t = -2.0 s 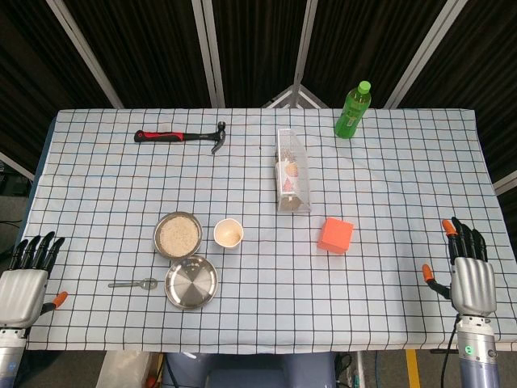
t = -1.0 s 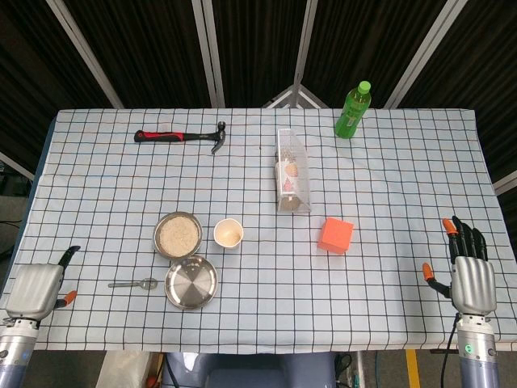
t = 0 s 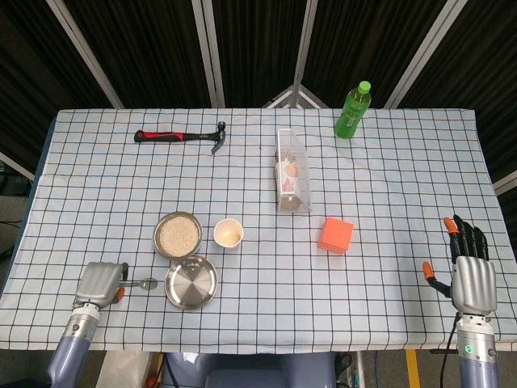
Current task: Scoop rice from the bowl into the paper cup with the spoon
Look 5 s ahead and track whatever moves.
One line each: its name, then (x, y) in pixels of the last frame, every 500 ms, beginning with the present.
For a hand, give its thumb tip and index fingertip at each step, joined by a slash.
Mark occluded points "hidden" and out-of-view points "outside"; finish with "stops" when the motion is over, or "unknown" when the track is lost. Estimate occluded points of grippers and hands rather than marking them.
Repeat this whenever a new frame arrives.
metal spoon: (133, 284) (133, 284) (133, 285) (133, 282) (131, 265) (130, 238) (138, 222) (145, 213) (159, 214) (167, 222) (168, 233)
left robot hand: (122, 289)/(124, 279) (119, 289)/(121, 280) (119, 289)/(121, 283) (120, 285)/(122, 278) (119, 265)/(120, 259) (118, 235)/(120, 230) (127, 217)/(130, 212) (135, 208)/(139, 203) (149, 208)/(153, 202) (155, 214)/(162, 209) (157, 225)/(163, 220)
right robot hand: (426, 264)/(447, 218) (426, 263)/(447, 218) (426, 263)/(447, 218) (426, 262)/(448, 218) (427, 262)/(449, 217) (428, 262)/(451, 217) (430, 261)/(455, 217) stops

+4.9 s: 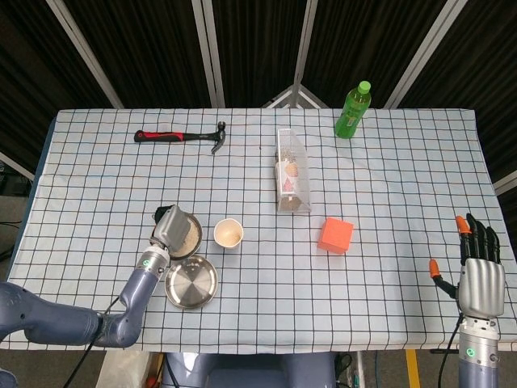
metal spoon: (170, 231) (165, 237) (161, 238) (162, 235) (159, 232) (161, 230) (169, 226) (194, 221) (209, 217) (214, 215) (217, 214)
left robot hand: (159, 223)/(165, 218) (152, 229)/(157, 225) (148, 232)/(152, 227) (148, 230)/(152, 225) (146, 228)/(149, 224) (146, 227)/(150, 222) (155, 223)/(158, 217) (180, 217)/(184, 211) (196, 210)/(201, 205) (202, 207)/(207, 202) (206, 206)/(211, 201)

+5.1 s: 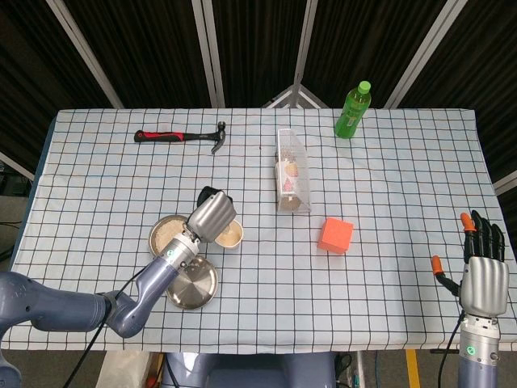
metal spoon: (217, 213) (221, 211) (228, 213) (226, 216) (227, 217) (210, 220) (177, 257) (167, 277) (178, 283) (178, 276) (178, 276)
left robot hand: (207, 205)/(212, 200) (209, 203)/(217, 200) (224, 200)/(229, 202) (221, 204)/(227, 207) (223, 205)/(228, 208) (199, 210)/(204, 206) (162, 250)/(166, 245) (152, 275)/(155, 269) (162, 283)/(165, 277) (162, 284)/(166, 274) (138, 273)/(146, 232)

